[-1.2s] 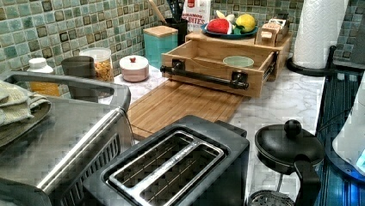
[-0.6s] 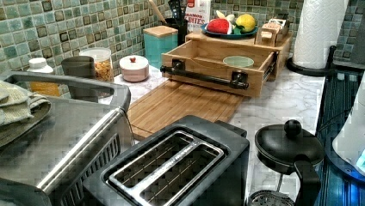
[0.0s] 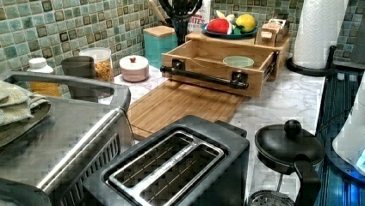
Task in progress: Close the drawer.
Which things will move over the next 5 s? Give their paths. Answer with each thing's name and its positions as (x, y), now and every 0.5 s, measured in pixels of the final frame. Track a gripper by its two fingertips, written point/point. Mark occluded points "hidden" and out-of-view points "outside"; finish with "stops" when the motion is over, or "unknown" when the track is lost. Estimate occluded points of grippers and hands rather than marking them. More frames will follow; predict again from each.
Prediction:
wooden drawer with black handle: (218, 67) (218, 67) (218, 67) (218, 67) (218, 67) (218, 67) (219, 66) (221, 64) (227, 58) (234, 53) (234, 52)
black robot gripper: (180, 44)/(182, 43) (177, 56)/(180, 54) (177, 75)/(180, 74) (177, 94)/(180, 93) (182, 95)/(184, 94) (187, 91)/(189, 90) (191, 88)/(193, 86) (194, 84)/(196, 83) (205, 77)/(207, 75) (216, 68)/(218, 66) (216, 65)/(218, 64)

